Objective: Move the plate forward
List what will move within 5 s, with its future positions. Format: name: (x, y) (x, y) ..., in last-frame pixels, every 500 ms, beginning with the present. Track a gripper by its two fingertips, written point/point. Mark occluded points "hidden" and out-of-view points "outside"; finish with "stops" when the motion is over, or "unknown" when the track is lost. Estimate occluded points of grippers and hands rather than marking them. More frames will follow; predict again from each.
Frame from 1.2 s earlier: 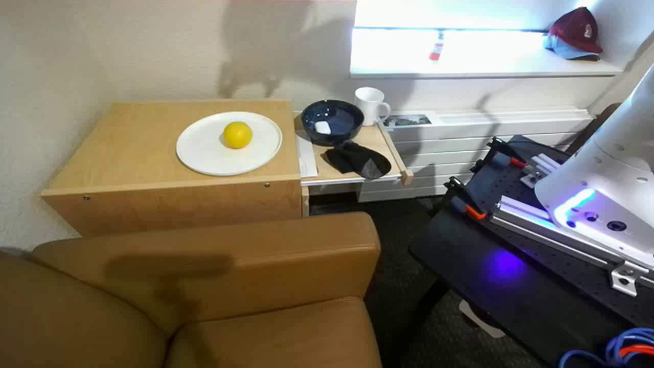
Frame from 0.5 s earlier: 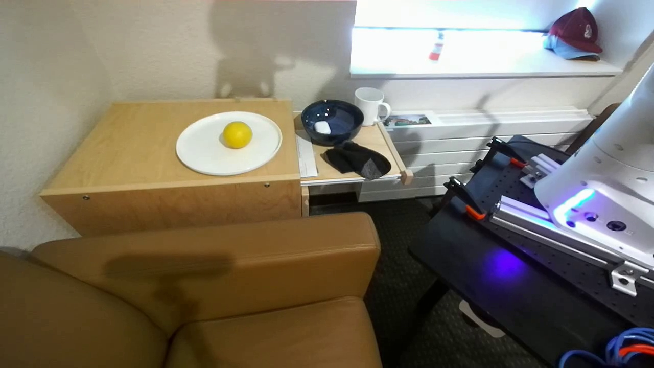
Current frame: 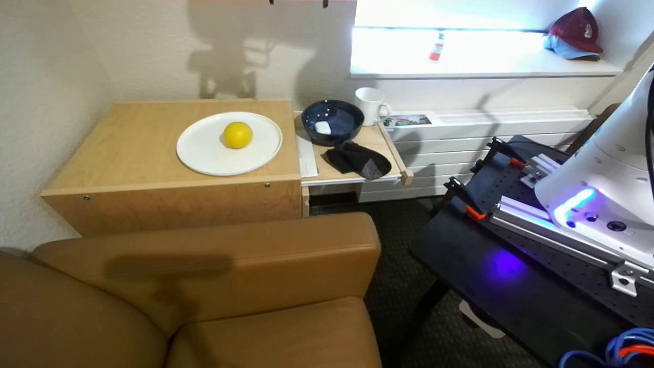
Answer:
gripper: (322, 7)/(275, 3) (305, 31)/(262, 26) (282, 73)/(250, 66) (283, 83)/(259, 73) (280, 102)/(269, 89) (276, 107)/(266, 93) (268, 114)/(266, 97) (269, 118)/(269, 101) (272, 123)/(275, 107) (271, 127)/(274, 111) (276, 128)/(280, 112)

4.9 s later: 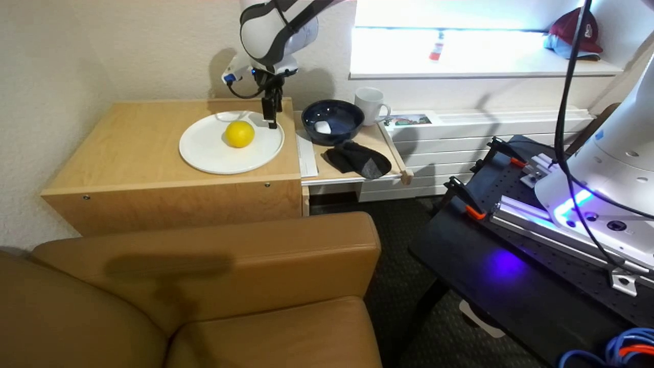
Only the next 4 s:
white plate: (232, 142) (240, 137) (249, 132) (255, 127) stops
yellow round fruit: (239, 134) (248, 128) (257, 123) (264, 118) stops
gripper: (274, 128)/(278, 112) (283, 122)/(289, 107) (284, 118)/(292, 104) (289, 111)/(300, 98) (288, 108)/(300, 94) (285, 108)/(298, 93) (282, 102)/(295, 89) (284, 99)/(297, 86) (296, 89)/(310, 76)

